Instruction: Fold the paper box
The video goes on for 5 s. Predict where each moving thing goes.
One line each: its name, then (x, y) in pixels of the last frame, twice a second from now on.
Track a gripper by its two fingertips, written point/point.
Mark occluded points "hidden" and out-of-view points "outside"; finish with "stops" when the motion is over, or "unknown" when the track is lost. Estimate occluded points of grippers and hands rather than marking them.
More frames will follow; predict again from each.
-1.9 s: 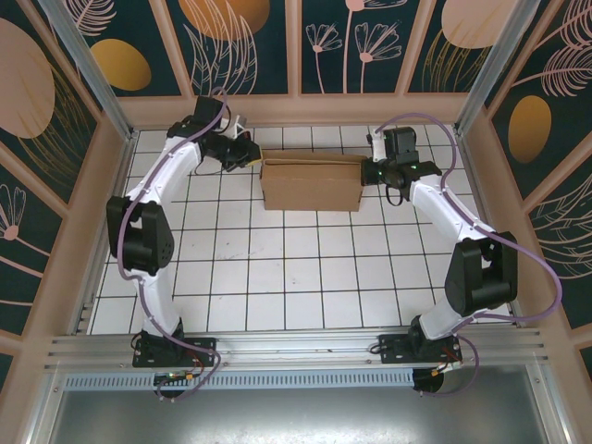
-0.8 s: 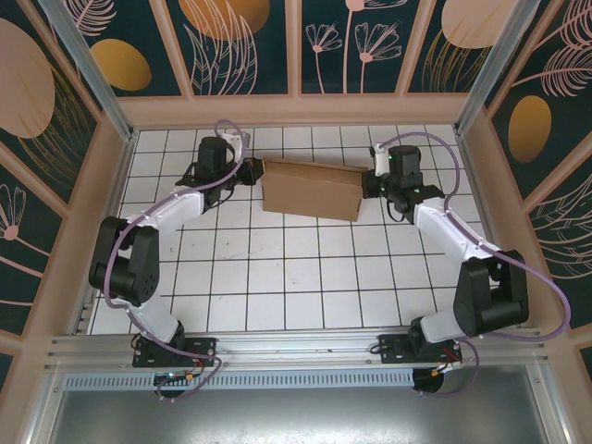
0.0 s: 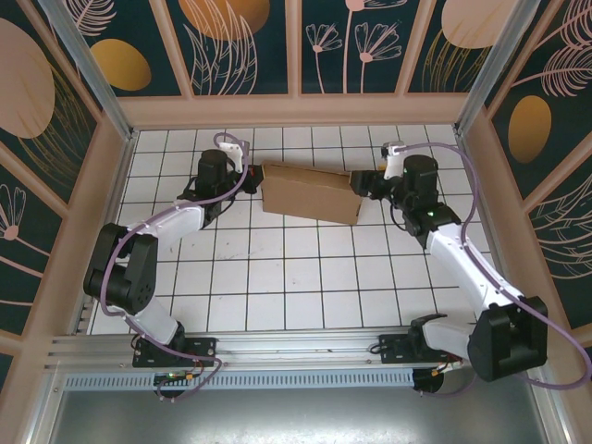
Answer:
robot's left gripper: (262, 171)/(262, 171) (259, 174)/(262, 174) (244, 182)/(262, 184) (237, 190)/(263, 193) (230, 182)/(256, 183) (248, 191)/(261, 188) (255, 187)/(259, 186) (244, 191)/(260, 185) (257, 185)/(258, 184) stops
robot's right gripper: (354, 172)/(378, 169) (354, 178)/(377, 181) (355, 180)/(378, 184) (353, 180)/(375, 184) (353, 179)/(375, 183) (353, 179)/(375, 183) (352, 182)/(360, 183) (355, 183)/(357, 183) (355, 183)/(357, 184) (338, 177)/(362, 180) (336, 183)/(358, 184)

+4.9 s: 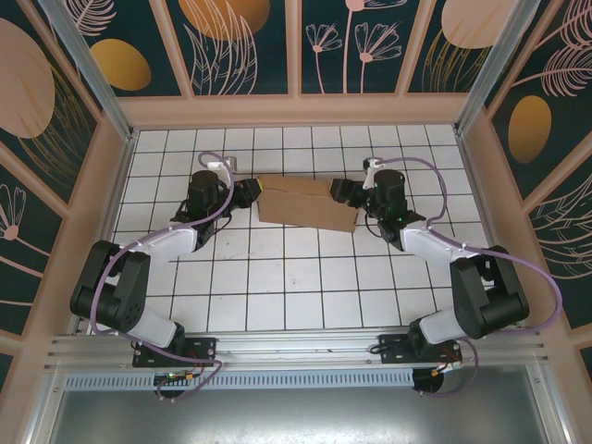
brown cardboard box: (308, 203) (310, 201) (311, 201) (312, 201) (312, 201) (312, 200) (312, 200) (323, 196) (337, 190) (351, 185) (357, 192)
robot's left gripper: (256, 185)/(260, 184) (255, 186)/(260, 185) (245, 173)/(266, 169) (242, 169)/(265, 164) (228, 187)/(251, 180) (214, 198)/(236, 189) stops
robot's right gripper: (336, 183)/(358, 185) (341, 182)/(367, 179) (346, 172)/(375, 165) (333, 177)/(355, 155) (292, 194)/(296, 163) (264, 196)/(264, 174) (265, 196)/(265, 177) (266, 195)/(266, 182) (289, 175)/(292, 161) (310, 170)/(315, 157) (312, 173)/(326, 148)

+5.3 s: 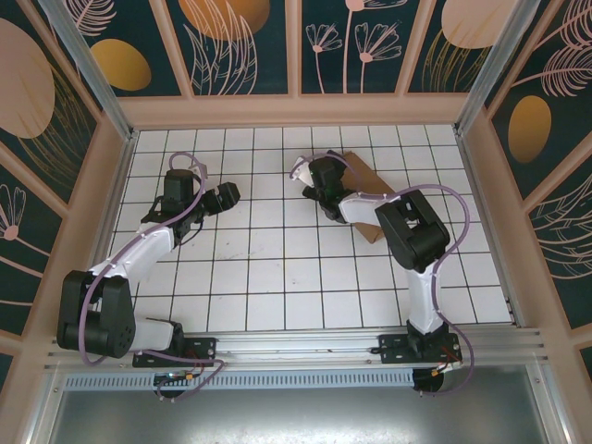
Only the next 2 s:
robot's left gripper: (212, 199)/(234, 191) (212, 199)/(235, 191) (170, 197)/(202, 190) (154, 208)/(188, 202) (157, 204)/(189, 199)
robot's right gripper: (314, 181)/(330, 156) (300, 197)/(318, 173) (385, 170)/(416, 168) (396, 205)/(427, 207) (396, 201)/(426, 203)

